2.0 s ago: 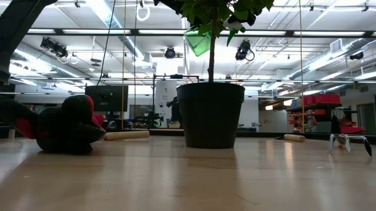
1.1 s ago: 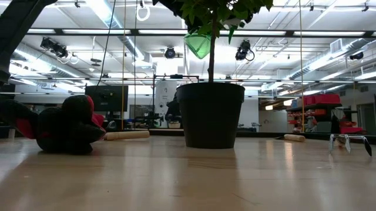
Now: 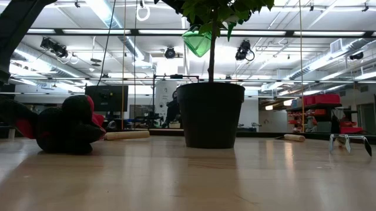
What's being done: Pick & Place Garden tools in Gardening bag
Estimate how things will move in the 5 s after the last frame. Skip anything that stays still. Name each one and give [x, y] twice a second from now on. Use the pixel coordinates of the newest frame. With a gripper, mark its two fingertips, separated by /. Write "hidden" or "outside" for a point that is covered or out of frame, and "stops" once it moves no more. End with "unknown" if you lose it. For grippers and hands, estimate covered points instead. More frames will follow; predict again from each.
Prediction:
green spray bottle: [207, 35] [207, 35] [198, 30] [189, 25] [183, 31] [177, 37] [171, 43] [172, 44] [169, 48] [162, 32] [168, 38]
robot's left gripper: [219, 30]/[221, 26] [219, 30]/[221, 26] [218, 31]/[219, 27] [200, 18]/[202, 14] [185, 16]/[188, 11] [183, 25]/[185, 21] [181, 40]/[183, 36] [182, 41]/[184, 37] [180, 47]/[182, 42] [174, 29]/[176, 24] [169, 31]/[172, 27]
robot's right gripper: [225, 16]/[225, 17] [225, 16]/[225, 17] [227, 9]/[226, 15] outside outside [230, 3]/[230, 8] [233, 6]/[233, 10] [233, 6]/[233, 9] [235, 6]/[235, 7] [234, 6]/[234, 6] [234, 4]/[234, 4]

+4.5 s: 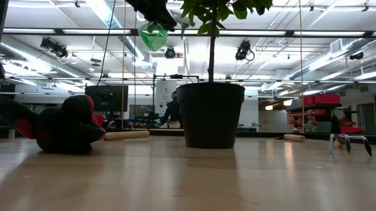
green spray bottle: [162, 32] [168, 38] [174, 43] [180, 49] [185, 54] [191, 59] [197, 69] [200, 72] [201, 74] [201, 80] [200, 85]
robot's left gripper: [174, 29]/[176, 24] [169, 31]/[172, 27] [181, 37]/[184, 32] [191, 45]/[193, 40] [193, 41]/[196, 37] [198, 52]/[201, 48] [203, 61]/[207, 57] [208, 63]/[211, 59] [207, 66]/[211, 62] [204, 69]/[209, 65] [204, 78]/[210, 75]

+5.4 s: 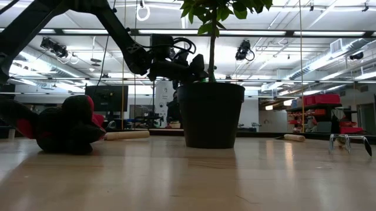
robot's left gripper: [204, 79]/[209, 75] [205, 79]/[211, 74] [209, 73]/[215, 68] [202, 63]/[207, 59] [192, 47]/[197, 43] [182, 27]/[185, 23] [170, 12]/[172, 8] [166, 8]/[168, 3] [168, 3]/outside outside outside
robot's right gripper: outside outside outside outside outside outside [239, 5]/[239, 5] [258, 30]/[258, 30] [277, 75]/[277, 75] [280, 86]/[280, 86] [279, 85]/[281, 87]

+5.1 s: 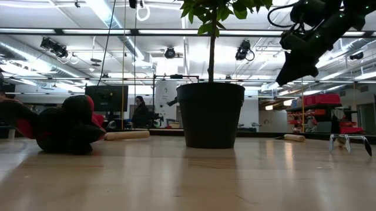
small trowel with wooden handle: [290, 138] [290, 138] [290, 138] [290, 138] [290, 138] [290, 138] [289, 138] [286, 131] [282, 114] [266, 81] [251, 44]
robot's right gripper: [277, 82]/[280, 84] [270, 73]/[277, 77] [275, 93]/[284, 95] [281, 111]/[292, 111] [288, 127]/[299, 125] [284, 134]/[297, 134] [286, 140]/[296, 140] [289, 140]/[293, 139] [280, 121]/[283, 121] [262, 76]/[264, 78] [250, 42]/[252, 44]

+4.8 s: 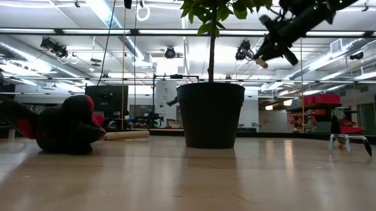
small trowel with wooden handle: [255, 59] [245, 22] hidden hidden hidden hidden hidden hidden [194, 17] stops
robot's left gripper: outside outside outside outside outside outside/[174, 1] outside/[180, 14] outside/[194, 9] outside/[199, 13] outside/[202, 15] [204, 2]/[203, 14]
robot's right gripper: [254, 58]/[256, 61] [245, 22]/[246, 25] [229, 10]/[230, 13] [213, 7]/[213, 10] [206, 7]/[206, 11] [206, 4]/[206, 8] [204, 6]/[204, 10] [202, 10]/[202, 13] [194, 14]/[194, 17] [192, 13]/[192, 16] [191, 11]/[191, 14]

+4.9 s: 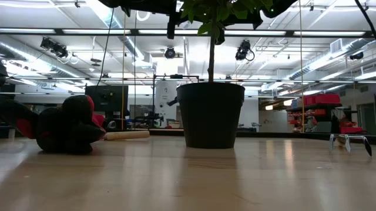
small trowel with wooden handle: [193, 19] [192, 18] [192, 18] [192, 17] [191, 17] [190, 17] [189, 18] [183, 24] [177, 35] [175, 41] [176, 42]
robot's left gripper: [204, 2]/[203, 14] [204, 2]/[203, 14] [205, 5]/[204, 11] [204, 7]/[204, 12] [204, 6]/[203, 11] [204, 8]/[203, 12] [204, 8]/[204, 13] [200, 11]/[200, 15] [193, 20]/[194, 23] [192, 23]/[193, 25] [193, 23]/[194, 23]
robot's right gripper: [192, 12]/[192, 15] [190, 9]/[190, 13] [190, 9]/[190, 13] [190, 8]/[190, 12] [190, 6]/[190, 11] [190, 3]/[190, 15] [195, 9]/[195, 22] [204, 4]/[204, 17] outside/[208, 9] [210, 3]/[209, 6] [219, 6]/[219, 6]

